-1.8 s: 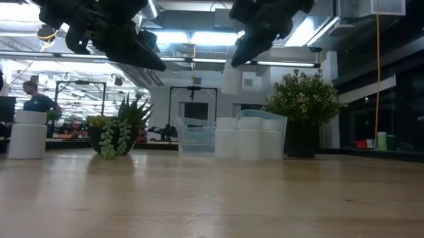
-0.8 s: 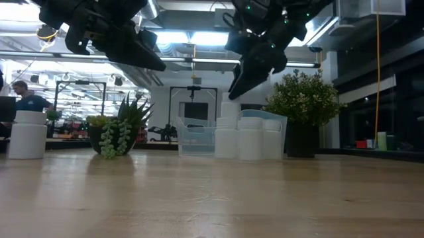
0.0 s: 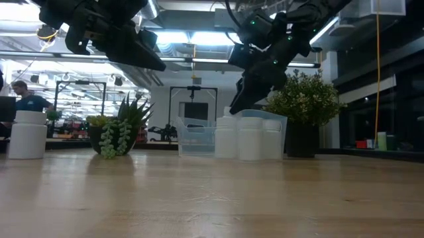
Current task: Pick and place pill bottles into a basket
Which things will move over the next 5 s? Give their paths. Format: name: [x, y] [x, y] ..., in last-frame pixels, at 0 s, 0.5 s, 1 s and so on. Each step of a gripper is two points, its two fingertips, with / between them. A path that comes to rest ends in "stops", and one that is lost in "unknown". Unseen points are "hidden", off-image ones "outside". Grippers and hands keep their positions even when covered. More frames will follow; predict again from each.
white pill bottle: [233, 125] [233, 134] hidden hidden hidden hidden hidden hidden hidden hidden hidden
robot's left gripper: [163, 68]/[163, 68] [163, 68]/[163, 68] [163, 68]/[163, 68] [163, 68]/[163, 68] [165, 68]/[163, 68] [175, 57]/[166, 57] [173, 64]/[159, 63] [124, 76]/[102, 69] [73, 94]/[54, 86] [45, 88]/[30, 79] [33, 110]/[15, 105]
robot's right gripper: [231, 115]/[229, 116] [232, 125]/[230, 125] [233, 124]/[230, 125] [230, 115]/[228, 116] [240, 95]/[240, 95] [249, 62]/[249, 62] [258, 54]/[258, 54] [275, 74]/[275, 74] [272, 66]/[272, 67] stops

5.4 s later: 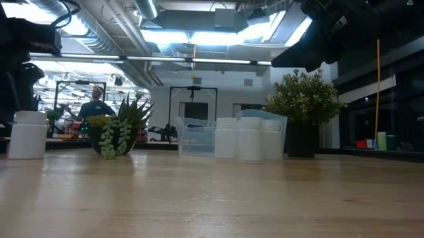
white pill bottle: [28, 136] [29, 136] [40, 122] [51, 109] [71, 93] [127, 92] [178, 93] [199, 93] [204, 99] [205, 112] [206, 123]
robot's left gripper: [29, 115]/[13, 111] [33, 123]/[15, 123] [41, 124]/[27, 126] [41, 113]/[30, 112] [75, 85]/[67, 81] [139, 74]/[135, 70] [180, 82]/[176, 79] [204, 85]/[200, 83] [206, 87]/[202, 85] [208, 102]/[204, 102] [210, 115]/[207, 115]
robot's right gripper: [272, 66]/[272, 67] [272, 66]/[272, 66] [272, 66]/[272, 66] [272, 66]/[272, 66] [272, 66]/[272, 66] [272, 66]/[272, 66] [272, 67]/[272, 68] [274, 71]/[274, 71] [277, 76]/[277, 76] stops

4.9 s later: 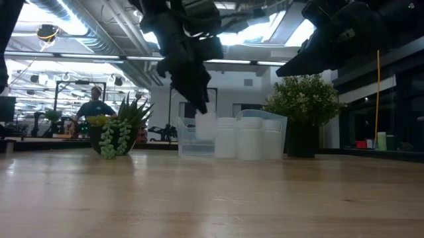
white pill bottle: [206, 122] [207, 128] [209, 133] [210, 138] stops
robot's left gripper: [209, 111]/[205, 111] [211, 129]/[207, 129] [213, 127]/[207, 127] [214, 127]/[208, 127] [215, 123]/[209, 122] [210, 105]/[202, 103] [204, 67]/[200, 66] [161, 36]/[161, 36] [91, 58]/[91, 58] [9, 8]/[8, 7] [55, 13]/[41, 6]
robot's right gripper: [277, 77]/[277, 77] [279, 80]/[279, 80] [279, 81]/[279, 81] [279, 81]/[279, 81] [280, 81]/[280, 81] [280, 81]/[280, 81] [282, 85]/[282, 85] [281, 82]/[281, 82] stops

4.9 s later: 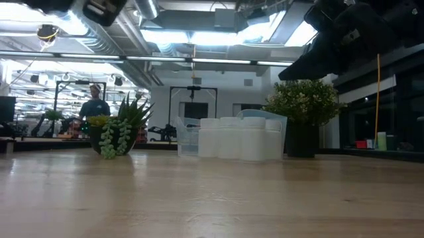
robot's left gripper: [35, 8]/[28, 5] [90, 29]/[40, 5] [53, 2]/outside outside outside outside outside outside outside outside outside

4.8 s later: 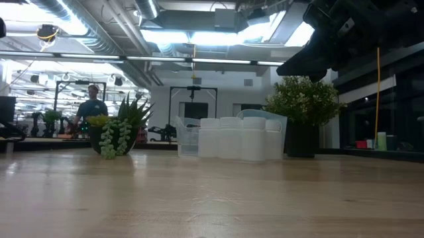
white pill bottle: hidden hidden hidden hidden hidden hidden hidden [146, 48] [162, 64] [179, 81] [195, 97]
robot's left gripper: outside outside outside outside outside outside [63, 27]/[19, 12] [149, 40]/[131, 33] [196, 55]/[190, 52] [196, 85]/[192, 84] [199, 87]/[193, 87]
robot's right gripper: [278, 75]/[278, 75] [278, 75]/[278, 75] [278, 75]/[278, 75] [278, 76]/[278, 76] [278, 76]/[278, 76] [278, 76]/[278, 76] [280, 79]/[280, 80] [280, 79]/[279, 79] [287, 77]/[287, 77] [294, 63]/[293, 63] [286, 73]/[286, 73]

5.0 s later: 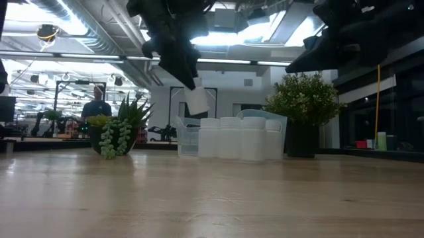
white pill bottle: [195, 97] [196, 111] [197, 119] [195, 126] [193, 132] [192, 133] [191, 136] stops
robot's left gripper: [199, 87]/[193, 87] [200, 106]/[194, 106] [200, 110]/[194, 111] [199, 117]/[193, 118] [198, 123]/[191, 124] [196, 124]/[189, 125] [199, 123]/[191, 124] [199, 120]/[192, 122] [200, 83]/[194, 82] [168, 52]/[168, 52] [162, 55]/[162, 55]
robot's right gripper: [286, 73]/[286, 73] [288, 76]/[288, 76] [288, 76]/[288, 76] [288, 76]/[288, 76] [288, 76]/[288, 76] [288, 76]/[288, 76] [288, 76]/[288, 76] [288, 76]/[288, 76] [288, 76]/[288, 76] [291, 75]/[290, 75] [304, 77]/[304, 77]

